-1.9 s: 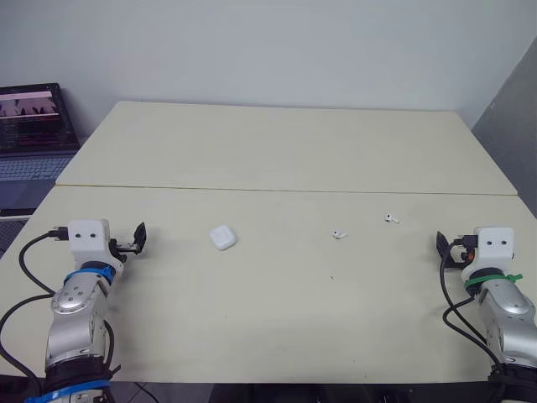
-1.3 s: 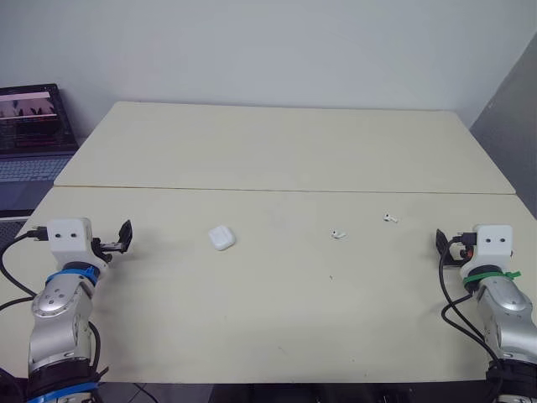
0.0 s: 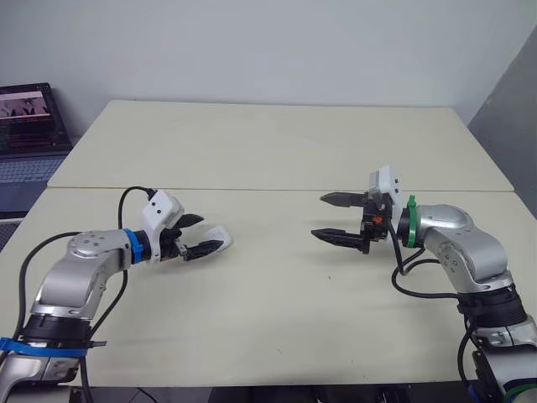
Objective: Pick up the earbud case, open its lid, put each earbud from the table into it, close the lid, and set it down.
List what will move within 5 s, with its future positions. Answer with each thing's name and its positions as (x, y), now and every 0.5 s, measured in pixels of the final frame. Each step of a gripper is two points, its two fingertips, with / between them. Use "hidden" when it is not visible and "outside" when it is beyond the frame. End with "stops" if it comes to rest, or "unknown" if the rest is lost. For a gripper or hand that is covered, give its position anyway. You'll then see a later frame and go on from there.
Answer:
white earbud case: (220, 238) (221, 238) (231, 231) (264, 198) (273, 188) (276, 185) (284, 186) (288, 191) (276, 192) (274, 189) (267, 187)
left gripper: (204, 218)/(224, 242) (214, 228)/(231, 250) (227, 221)/(239, 242) (265, 182)/(265, 214) (275, 171)/(272, 206) (278, 166)/(278, 206) (275, 157)/(280, 204) (271, 157)/(276, 201) (281, 173)/(280, 203) (278, 182)/(279, 195) (267, 179)/(271, 192)
right gripper: (310, 232)/(320, 198) (305, 241)/(313, 204) (303, 236)/(311, 203) (264, 216)/(274, 196) (260, 204)/(269, 192) (263, 198)/(271, 190) (274, 199)/(282, 189) (284, 201)/(292, 188) (276, 200)/(282, 186) (281, 199)/(289, 180) (288, 202)/(304, 169)

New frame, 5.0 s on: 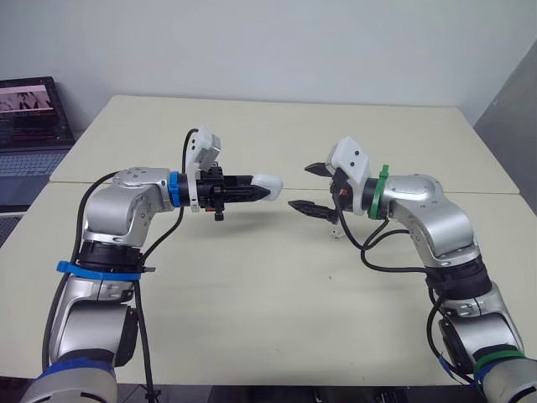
white earbud case: (267, 187) (269, 193) (269, 194) (268, 190) (203, 190) (219, 198) (247, 215) (256, 223) (267, 228) (279, 232) (290, 237)
white earbud: (337, 233) (337, 233) (337, 233) (337, 233) (339, 235) (344, 236) (343, 235) (343, 236) (360, 240) (381, 246) (402, 252)
left gripper: (267, 179)/(271, 192) (269, 185)/(274, 198) (269, 186)/(274, 199) (267, 186)/(273, 198) (200, 189)/(213, 195) (214, 198)/(229, 204) (241, 215)/(255, 225) (251, 223)/(264, 233) (261, 228)/(274, 239) (273, 233)/(286, 244) (284, 238)/(297, 249)
right gripper: (288, 202)/(304, 169) (276, 195)/(295, 165) (272, 195)/(291, 165) (273, 177)/(294, 156) (306, 188)/(327, 169) (326, 232)/(339, 206) (333, 249)/(340, 220) (338, 242)/(341, 230) (356, 245)/(357, 236) (377, 252)/(377, 241) (398, 259)/(398, 247)

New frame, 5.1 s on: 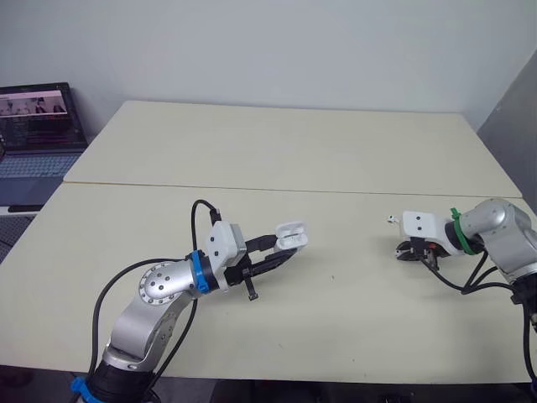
white earbud case: (291, 237) (292, 218) (292, 170) (294, 162) (289, 160) (290, 159) (293, 160) (295, 163) (295, 164) (261, 162) (226, 161)
white earbud: (400, 253) (347, 217) (301, 153) (303, 151) (295, 149) (291, 149) (291, 154) (294, 156) hidden hidden (268, 294)
left gripper: (284, 238)/(298, 249) (286, 218)/(300, 228) (286, 173)/(304, 179) (290, 165)/(307, 171) (284, 164)/(300, 168) (285, 162)/(302, 167) (288, 163)/(305, 169) (290, 166)/(307, 171) (289, 167)/(306, 172) (254, 165)/(271, 170) (218, 164)/(237, 168)
right gripper: (396, 258)/(396, 249) (343, 221)/(346, 215) (295, 152)/(303, 150) (298, 150)/(306, 149) (289, 146)/(298, 145) (284, 149)/(294, 147) (284, 153)/(294, 151) (288, 155)/(298, 154) (279, 159)/(298, 154) (291, 207)/(305, 194) (303, 255)/(311, 234)

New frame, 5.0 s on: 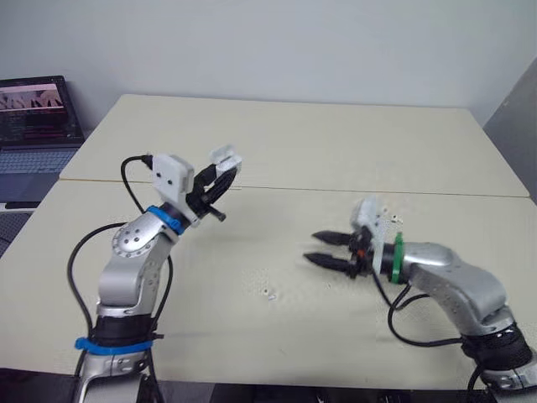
white earbud case: (226, 161) (222, 166) (225, 168) (227, 170) (234, 170) (237, 174) (239, 180) (240, 179) (248, 175) (275, 159) (288, 152)
white earbud: (268, 294) (288, 288) (309, 278) (331, 269) (431, 274) (455, 280) (456, 281) (449, 279) (408, 257) (325, 177) (290, 147)
white earbud: (396, 220) (403, 222) (407, 223) (410, 224) (404, 222) (403, 222) (403, 222) (402, 221) (400, 221) hidden hidden
left gripper: (218, 164)/(237, 168) (215, 169)/(233, 173) (218, 171)/(236, 175) (220, 173)/(238, 177) (227, 173)/(245, 177) (230, 177)/(248, 181) (232, 182)/(250, 186) (233, 182)/(250, 186) (240, 178)/(258, 183) (268, 162)/(285, 168) (281, 155)/(297, 163)
right gripper: (303, 255)/(311, 234) (293, 284)/(296, 263) (309, 279)/(311, 263) (325, 274)/(326, 264) (424, 279)/(426, 271) (446, 286)/(452, 271) (448, 289)/(454, 277) (442, 284)/(447, 276) (402, 260)/(408, 253) (318, 178)/(327, 173) (282, 146)/(293, 142)

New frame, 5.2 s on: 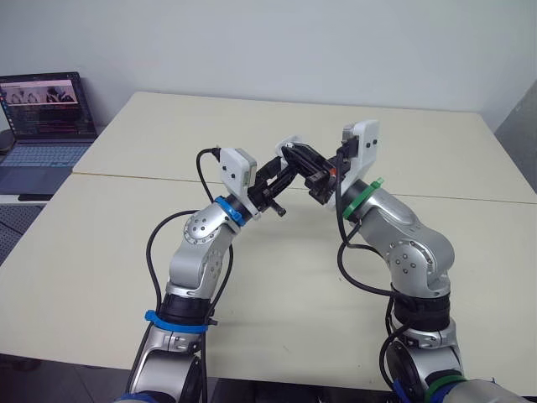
white earbud case: (289, 152) (283, 160) (276, 169) (269, 168) (272, 168) (271, 169) (270, 171) stops
white earbud: (289, 149) (282, 158) (275, 168) (268, 170) (270, 171) (269, 172) (268, 174) stops
white earbud: hidden hidden hidden (405, 222) (400, 221) (412, 231) (432, 248) (486, 291) (491, 298) stops
left gripper: (283, 155)/(299, 164) (276, 162)/(292, 169) (269, 169)/(285, 174) (263, 170)/(280, 175) (265, 170)/(282, 175) (264, 171)/(281, 176) (263, 173)/(280, 178) (260, 179)/(278, 184) (259, 181)/(277, 185) (260, 180)/(277, 184) (262, 178)/(279, 182)
right gripper: (281, 148)/(292, 143) (311, 148)/(326, 141) (341, 149)/(360, 140) (380, 200)/(396, 191) (388, 219)/(403, 211) (403, 233)/(415, 225) (424, 252)/(432, 244) (479, 296)/(483, 284) (481, 302)/(486, 285) (477, 297)/(480, 282) (468, 287)/(473, 271)

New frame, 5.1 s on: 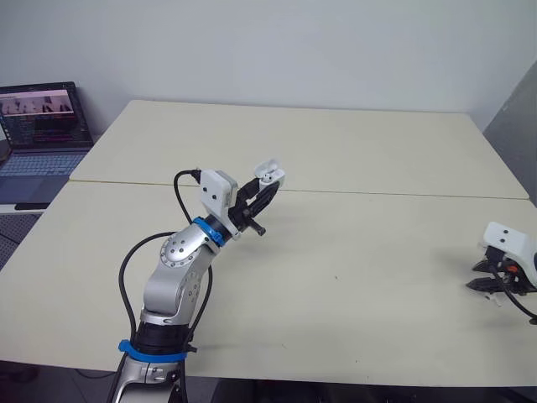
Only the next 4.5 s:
white earbud case: (269, 175) (269, 176) (269, 178) (269, 181) (273, 183) (286, 176) (296, 171) (298, 171) (299, 171) (303, 183)
white earbud: (268, 177) (268, 179) (267, 181) (267, 183) (270, 185) (283, 179) (292, 175) (295, 175) (296, 175) (298, 186)
white earbud: (493, 299) (492, 297) (492, 295) (478, 284) (412, 228) (347, 182) (308, 156) (310, 159) (309, 164) (309, 182)
left gripper: (263, 177)/(279, 181) (263, 179)/(280, 183) (262, 180)/(280, 185) (262, 183)/(279, 188) (265, 184)/(282, 189) (278, 178)/(295, 184) (289, 173)/(306, 180) (292, 172)/(309, 180) (293, 172)/(310, 181) (295, 183)/(311, 193)
right gripper: (466, 285)/(472, 269) (475, 294)/(487, 275) (482, 302)/(499, 281) (470, 289)/(481, 275) (406, 233)/(413, 224) (340, 185)/(348, 176) (301, 158)/(310, 150) (303, 161)/(313, 152) (310, 165)/(322, 154) (328, 172)/(340, 161)

